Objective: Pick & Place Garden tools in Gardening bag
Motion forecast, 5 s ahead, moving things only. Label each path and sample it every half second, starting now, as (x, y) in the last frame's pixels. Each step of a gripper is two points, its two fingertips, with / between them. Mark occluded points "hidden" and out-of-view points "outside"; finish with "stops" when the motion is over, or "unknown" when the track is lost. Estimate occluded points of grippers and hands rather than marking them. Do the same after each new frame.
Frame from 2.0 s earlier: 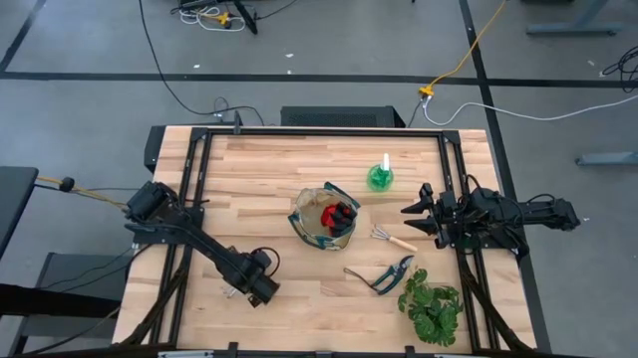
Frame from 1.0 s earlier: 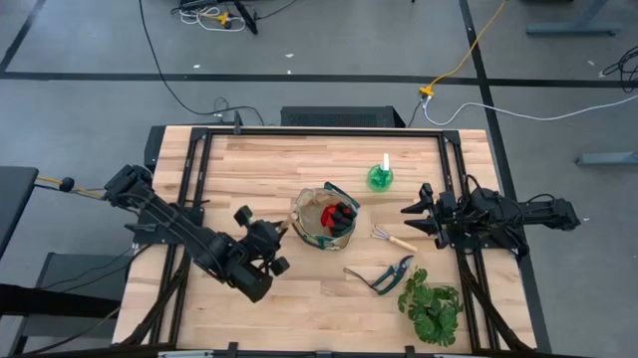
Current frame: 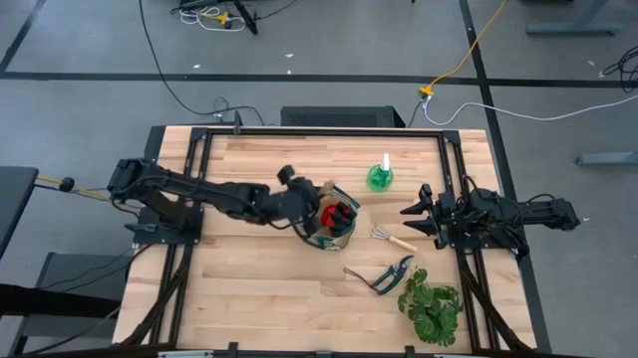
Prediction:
wooden-handled garden fork: (314, 199) (323, 195) (325, 204) (326, 206) (323, 209) stops
robot's left gripper: (321, 188)/(323, 192) (332, 192)/(333, 196) (329, 198)/(330, 202) (329, 204)/(330, 208) stops
robot's right gripper: (403, 223)/(401, 213) (403, 223)/(400, 213) (403, 223)/(400, 213) (403, 223)/(400, 213) (403, 223)/(400, 213) (403, 223)/(400, 213) (400, 202)/(401, 193) (397, 187)/(401, 180) (397, 178)/(403, 172) (394, 175)/(400, 169) (389, 175)/(395, 169)

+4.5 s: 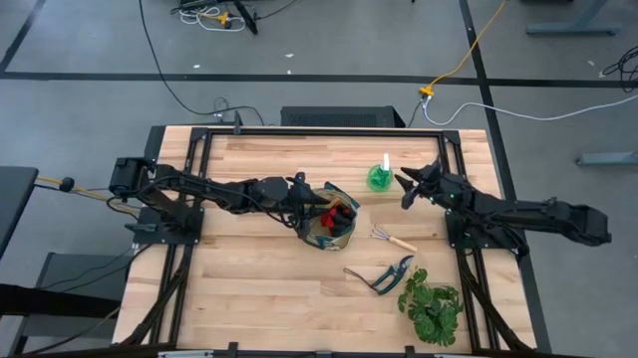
green spray bottle: (380, 175) (380, 175) (379, 175) (372, 173) (366, 171) stops
robot's right gripper: (394, 175)/(400, 169) (389, 175)/(395, 169) (385, 174)/(390, 168) (375, 173)/(380, 166) (368, 171)/(373, 164) (367, 170)/(374, 160) (364, 168)/(371, 158) (363, 170)/(370, 160) (361, 170)/(368, 160) (352, 167)/(356, 161) (351, 169)/(355, 163)

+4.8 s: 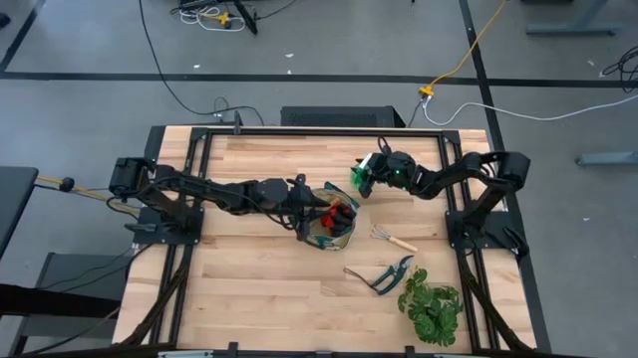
green spray bottle: (363, 173) (365, 170) (367, 167) (358, 165) (340, 173) (323, 188) (316, 197) (314, 201) (312, 204) (310, 207) (308, 210)
robot's left gripper: (330, 206)/(331, 213) (329, 206)/(330, 213) (330, 206)/(330, 213) (331, 204)/(331, 211) (321, 198)/(321, 205) (304, 194)/(304, 202) (294, 191)/(294, 199) stops
robot's right gripper: (351, 169)/(355, 162) (351, 166)/(355, 160) (358, 159)/(362, 153) (347, 157)/(350, 150) (332, 170)/(334, 162) (309, 186)/(311, 177) (303, 198)/(305, 189) (300, 203)/(302, 195) (301, 203)/(303, 194) (298, 208)/(300, 199) (297, 210)/(298, 202)

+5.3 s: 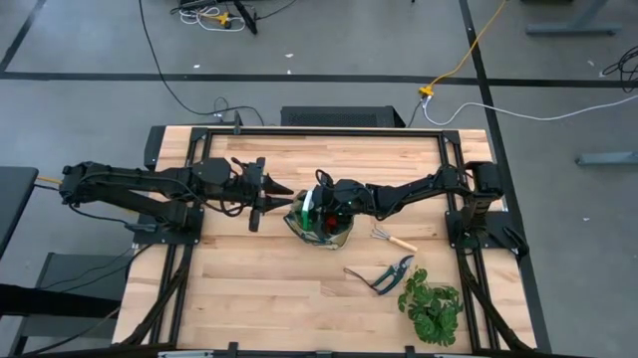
robot's right gripper: (297, 213)/(299, 200) (297, 214)/(299, 201) (300, 213)/(302, 200) (303, 215)/(305, 201) (316, 208)/(318, 194) (341, 210)/(343, 195) (375, 227)/(377, 213) (394, 235)/(398, 222) (400, 241)/(405, 228) (395, 245)/(400, 234) (392, 247)/(397, 236)

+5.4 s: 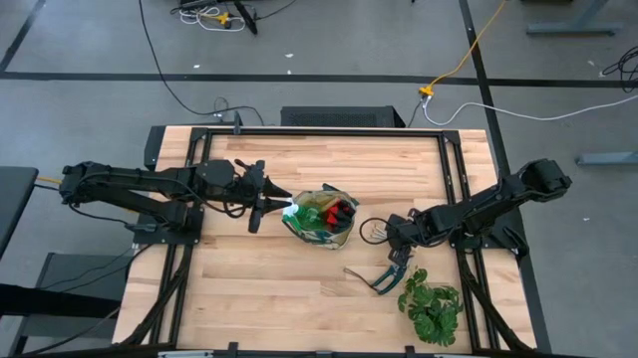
wooden-handled hand rake: (394, 239) (394, 239) (391, 239) (392, 233) (380, 218) (364, 202) (351, 192) (340, 192) (329, 193) (322, 194) (321, 197)
robot's right gripper: (393, 245)/(397, 237) (394, 244)/(395, 242) (389, 244)/(390, 242) (384, 235)/(385, 233) (375, 223)/(376, 220) (362, 208)/(363, 205) (346, 197)/(346, 194) (333, 190)/(333, 188) (319, 196)/(319, 193) (319, 201)/(319, 198) (319, 204)/(319, 202)

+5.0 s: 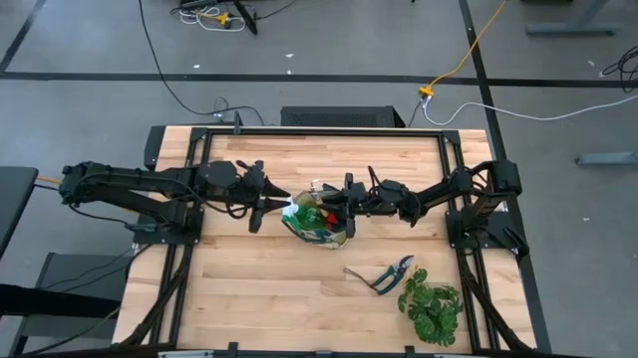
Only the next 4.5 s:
wooden-handled hand rake: (321, 197) (321, 195) (323, 192) (320, 194) (318, 196) (315, 199) (313, 203) (311, 207) stops
robot's right gripper: (319, 204)/(319, 202) (319, 202)/(319, 199) (319, 197)/(319, 195) (318, 199)/(318, 196) (314, 202)/(314, 199) (314, 203)/(315, 198) (314, 203)/(315, 197) (314, 206)/(315, 195) (319, 205)/(319, 192) (348, 230)/(345, 216)

